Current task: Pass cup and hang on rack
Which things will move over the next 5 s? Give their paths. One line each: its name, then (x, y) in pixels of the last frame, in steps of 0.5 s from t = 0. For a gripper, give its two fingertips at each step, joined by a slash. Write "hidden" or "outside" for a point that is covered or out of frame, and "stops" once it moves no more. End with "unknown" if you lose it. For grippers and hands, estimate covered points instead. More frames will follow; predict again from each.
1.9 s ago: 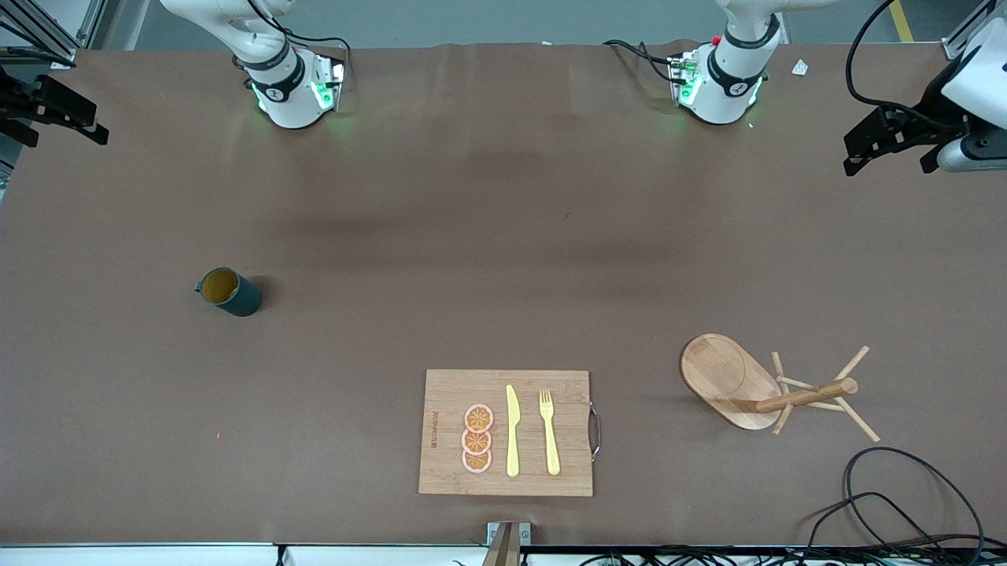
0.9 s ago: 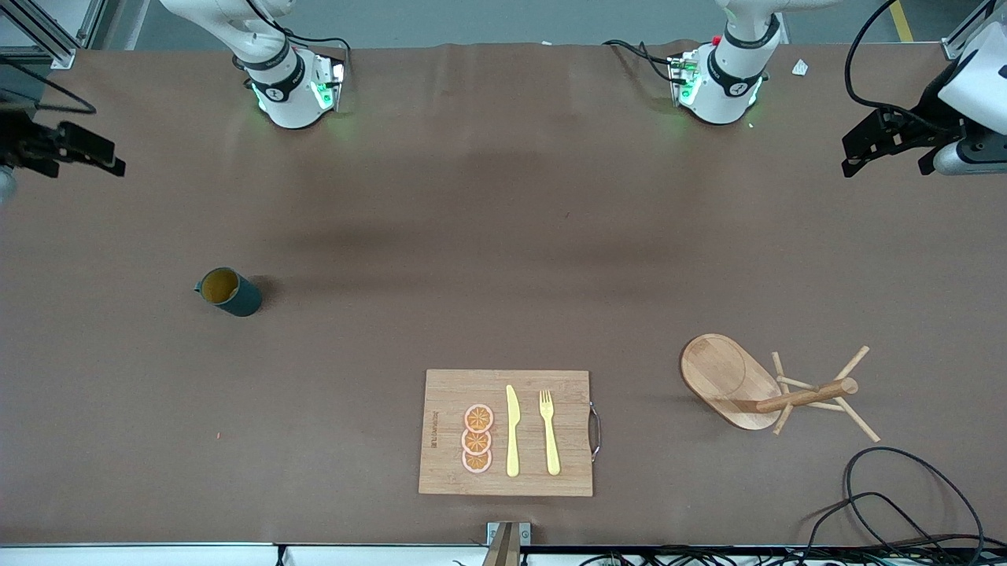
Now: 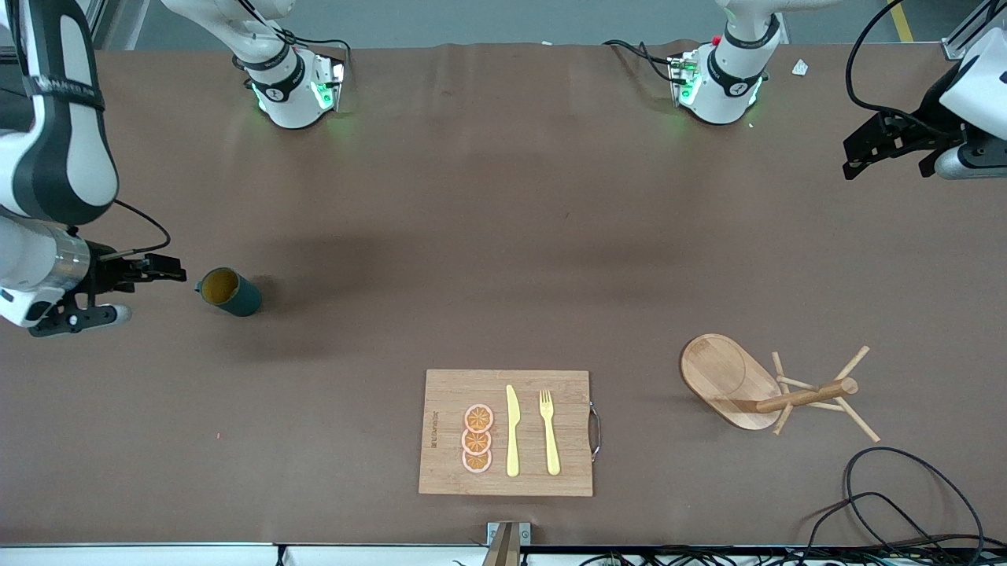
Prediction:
dark teal cup: (230, 291) (230, 291) (230, 291) (234, 291) (268, 279) (344, 263) (428, 254) (475, 258) (497, 257) (505, 250) (505, 250)
robot's left gripper: (849, 174)/(919, 172) (849, 179)/(918, 176) (849, 180)/(918, 177) (850, 180)/(919, 177) (850, 180)/(919, 177) (860, 181)/(928, 177) (860, 182)/(928, 177) (859, 182)/(928, 177) (850, 185)/(917, 181) (811, 193)/(876, 187) (762, 204)/(824, 195)
robot's right gripper: (133, 287)/(181, 276) (173, 302)/(213, 281) (192, 310)/(227, 289) (214, 300)/(220, 296) (233, 289)/(235, 288) (324, 264)/(326, 263) (421, 244)/(423, 244) (458, 253)/(460, 254) (482, 251)/(484, 251) (486, 245)/(494, 247) (468, 245)/(504, 253)

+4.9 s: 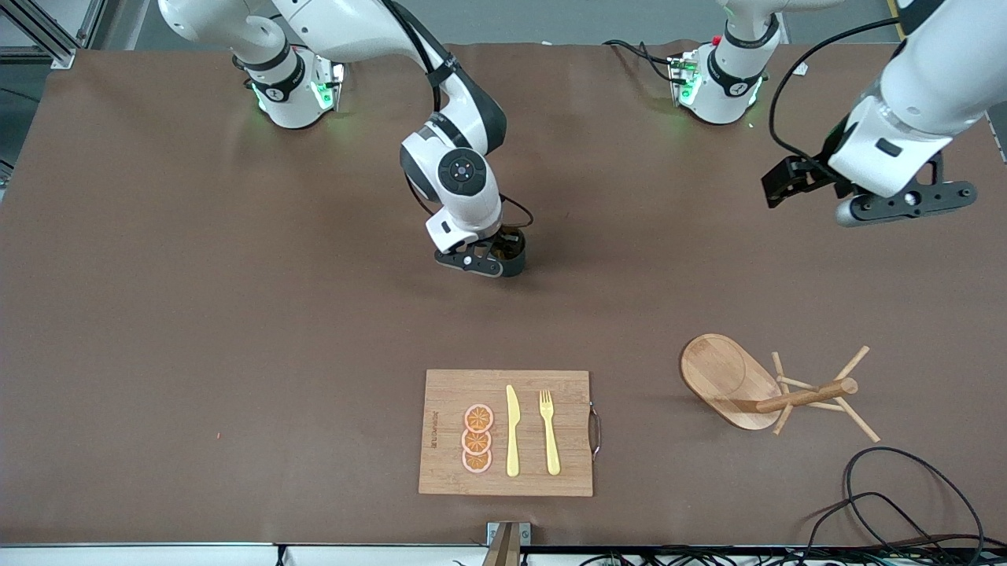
robot's left gripper: (771, 202)/(833, 193) (687, 214)/(747, 203) (584, 224)/(636, 208) (499, 219)/(542, 201) (466, 224)/(501, 203) (466, 228)/(496, 209) (476, 240)/(503, 224) (484, 241)/(505, 229) (490, 240)/(502, 233) stops
robot's right gripper: (472, 245)/(505, 252) (399, 261)/(444, 265) (236, 282)/(286, 278) (135, 255)/(191, 252) (96, 244)/(156, 243) (88, 251)/(149, 251) (95, 254)/(154, 253) (87, 250)/(145, 250) (68, 209)/(129, 209) (65, 191)/(127, 189) (54, 178)/(118, 176)

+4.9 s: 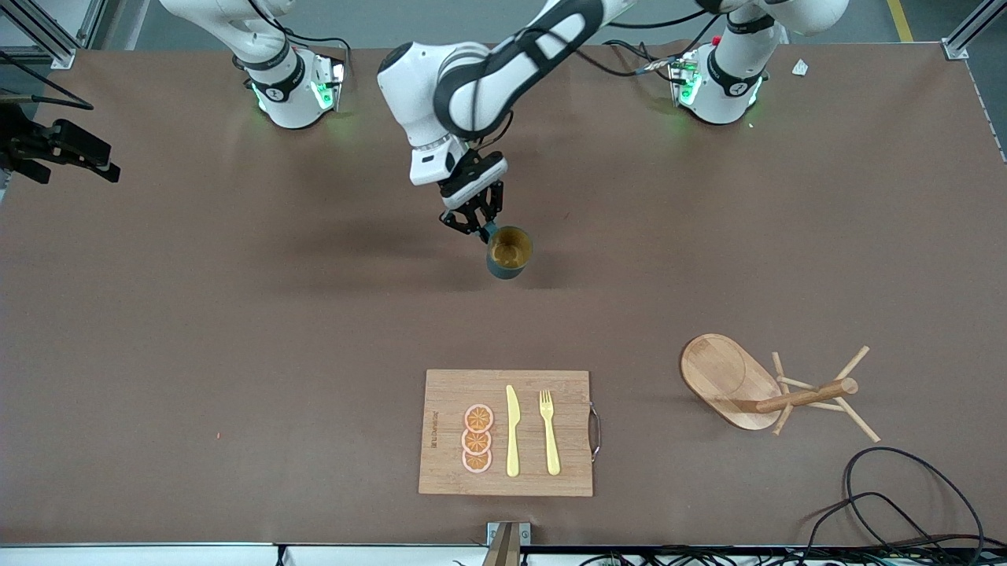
dark teal cup: (508, 252) (574, 268) (658, 307) (690, 330) (722, 353) (750, 370) (764, 372) (773, 374) stops
robot's left gripper: (487, 241)/(495, 235) (543, 249)/(551, 241) (647, 295)/(653, 285) (714, 334)/(716, 322) (742, 362)/(741, 350) (766, 365)/(764, 353) (779, 371)/(776, 358) (788, 374)/(785, 361) (793, 375)/(790, 363) (795, 372)/(792, 360) (797, 377)/(792, 352)

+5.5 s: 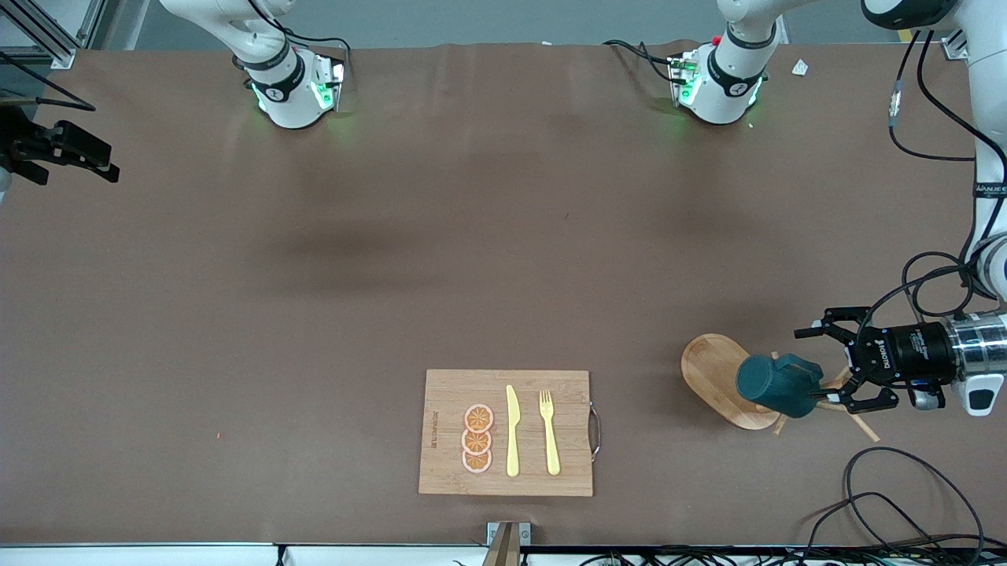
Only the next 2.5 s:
robot's left gripper: (810, 392)/(797, 337) (787, 356)/(785, 303) (759, 299)/(800, 269) (795, 239)/(857, 222) (817, 193)/(883, 179) (831, 181)/(896, 175)

